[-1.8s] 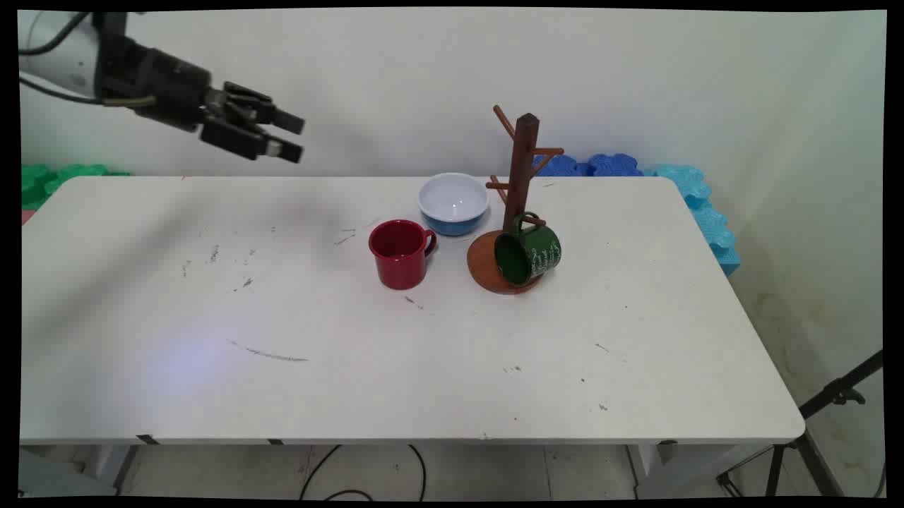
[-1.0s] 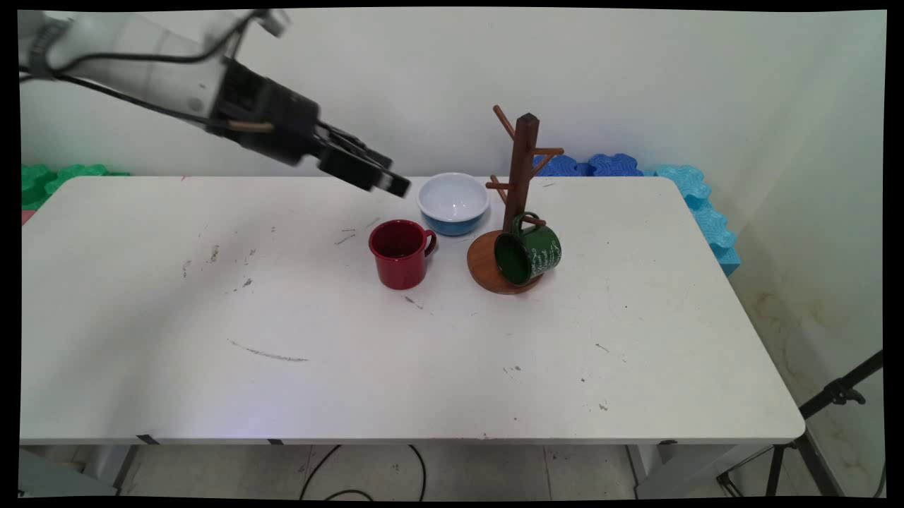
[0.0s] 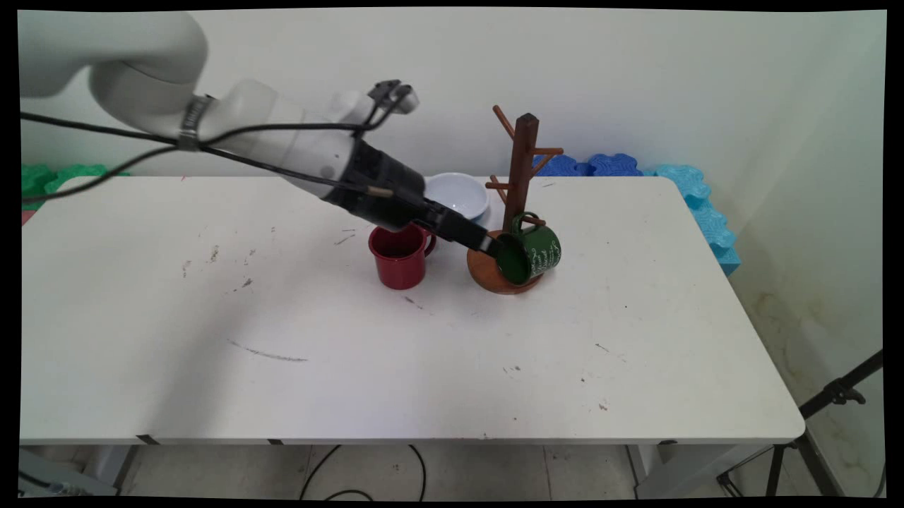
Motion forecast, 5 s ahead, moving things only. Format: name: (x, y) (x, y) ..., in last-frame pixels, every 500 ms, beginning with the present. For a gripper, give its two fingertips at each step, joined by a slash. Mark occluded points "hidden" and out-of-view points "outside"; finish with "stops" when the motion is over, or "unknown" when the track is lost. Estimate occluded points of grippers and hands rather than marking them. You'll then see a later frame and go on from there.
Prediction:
black two-finger gripper: (504, 255)/(484, 236) (528, 263)/(506, 241) (540, 274)/(516, 246) (543, 281)/(519, 249) (547, 281)/(522, 249) (548, 282)/(524, 247) (550, 283)/(525, 248) (553, 283)/(526, 248) (557, 277)/(530, 250) (549, 265)/(542, 258) (548, 260)/(542, 255)

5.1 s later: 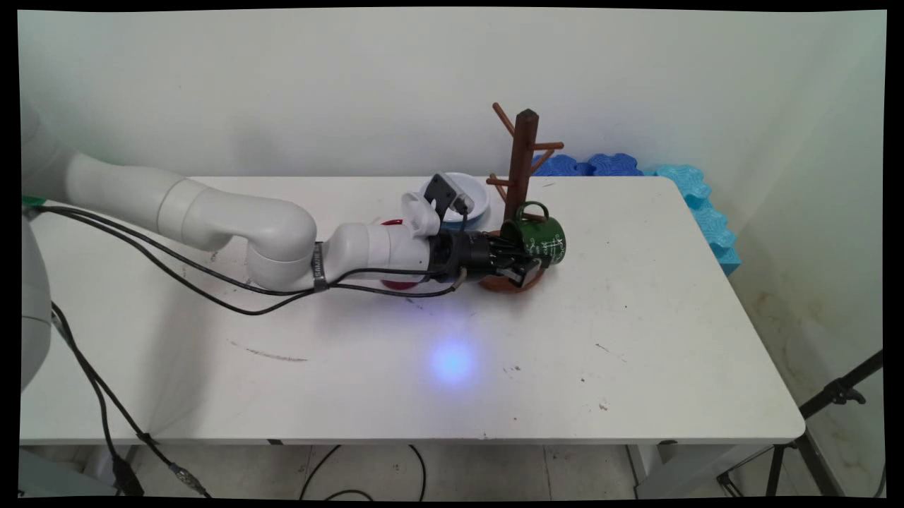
green mug with white lettering: (534, 240) (537, 242) (540, 245) (539, 245) (522, 237) (491, 227) (448, 215) (404, 218) (370, 236) (357, 253) (356, 267)
black two-finger gripper: (548, 260)/(542, 254) (551, 262)/(545, 257) (553, 265)/(547, 259) (552, 266)/(546, 260) (535, 265)/(529, 257) (501, 258)/(496, 249) (453, 246)/(450, 238) (404, 250)/(403, 242) (365, 268)/(365, 259) (351, 283)/(351, 275) (350, 296)/(350, 288)

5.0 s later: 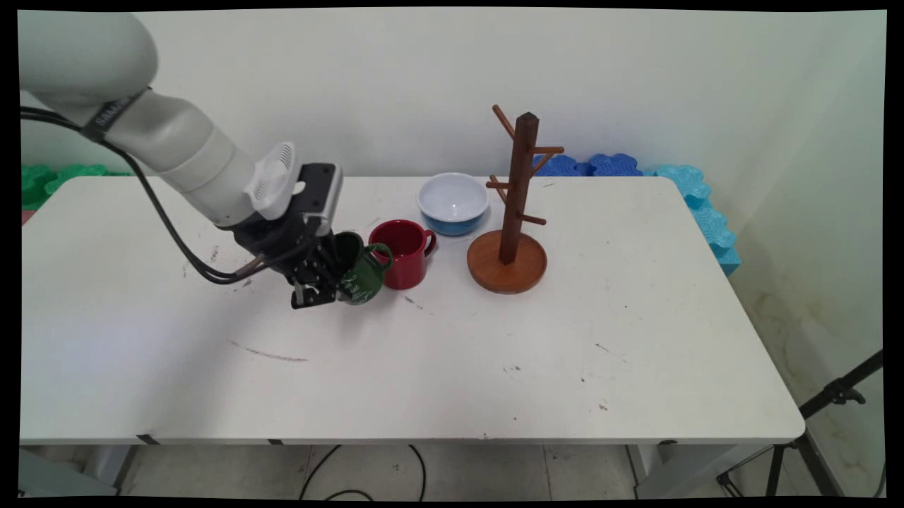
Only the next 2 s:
green mug with white lettering: (356, 267) (355, 277) (359, 286) (371, 293) (383, 299)
black two-finger gripper: (350, 296)/(350, 288) (349, 306)/(349, 298) (353, 314)/(353, 306) (365, 320)/(365, 312) (378, 326)/(378, 317)

